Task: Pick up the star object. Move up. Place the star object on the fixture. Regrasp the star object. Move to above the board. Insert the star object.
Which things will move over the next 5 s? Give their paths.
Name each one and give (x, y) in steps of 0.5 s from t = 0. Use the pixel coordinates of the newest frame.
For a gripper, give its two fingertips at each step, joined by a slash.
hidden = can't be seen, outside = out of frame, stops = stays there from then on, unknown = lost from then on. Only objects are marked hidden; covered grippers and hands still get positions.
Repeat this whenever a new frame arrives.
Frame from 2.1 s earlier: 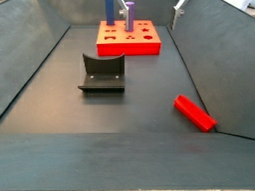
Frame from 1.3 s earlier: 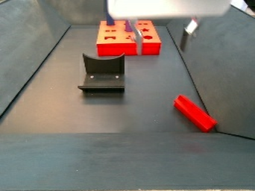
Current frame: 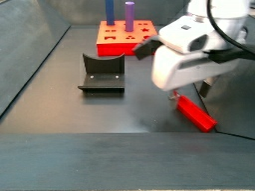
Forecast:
red star peg: (195, 113) (195, 113) (195, 113) (194, 115) (195, 114) (195, 112) (198, 105) (201, 98) (205, 88) (211, 78) (209, 62)
gripper: (175, 106)/(200, 96) (180, 111)/(203, 100) (167, 118)/(189, 105) (171, 112)/(181, 107) (172, 111)/(182, 106) (173, 109)/(183, 103) (175, 99)/(185, 94) (176, 91)/(186, 86) (178, 82)/(189, 78) (181, 72)/(193, 67) (186, 57)/(199, 53)

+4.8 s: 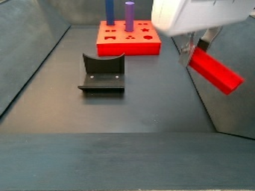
red star peg: (216, 70) (200, 51) (179, 36) (151, 27) (135, 27) (122, 27) (110, 28) (103, 34) (105, 51) (105, 67) (105, 68)
gripper: (184, 63)/(197, 59) (184, 44)/(198, 41) (155, 30)/(171, 30) (139, 25)/(155, 26) (126, 23)/(141, 24) (113, 19)/(128, 21) (101, 18)/(117, 19) (94, 18)/(109, 18) (97, 40)/(111, 39) (97, 55)/(109, 54) (91, 55)/(114, 55)

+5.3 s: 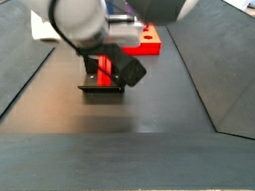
gripper: (86, 49)/(116, 49) (82, 27)/(114, 27) (81, 7)/(115, 5) (84, 6)/(116, 4) (84, 8)/(117, 4) (83, 9)/(117, 5) (83, 7)/(119, 5) (83, 5)/(119, 3) (86, 22)/(120, 20) (90, 45)/(121, 43) (91, 62)/(120, 59)

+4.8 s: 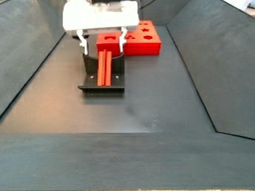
red star peg: (104, 68) (104, 66) (104, 54) (105, 31) (105, 6) hidden hidden hidden hidden hidden hidden
gripper: (90, 56)/(120, 53) (96, 65)/(114, 63) (98, 49)/(112, 48) (98, 24)/(113, 24) outside outside outside outside outside outside outside

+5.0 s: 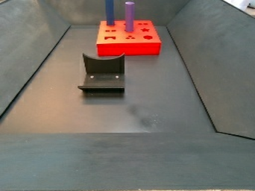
red star peg: hidden (152, 0) (147, 5) (146, 10) (149, 14) (153, 17) (148, 16) (145, 18) (145, 18) (146, 18) (149, 18)
gripper: outside outside outside (141, 5)/(150, 6) (143, 12)/(153, 13) (148, 12)/(158, 12) (143, 12)/(153, 12) (140, 13)/(150, 13) (140, 12)/(150, 13) (141, 12)/(150, 13) (144, 12)/(153, 14)

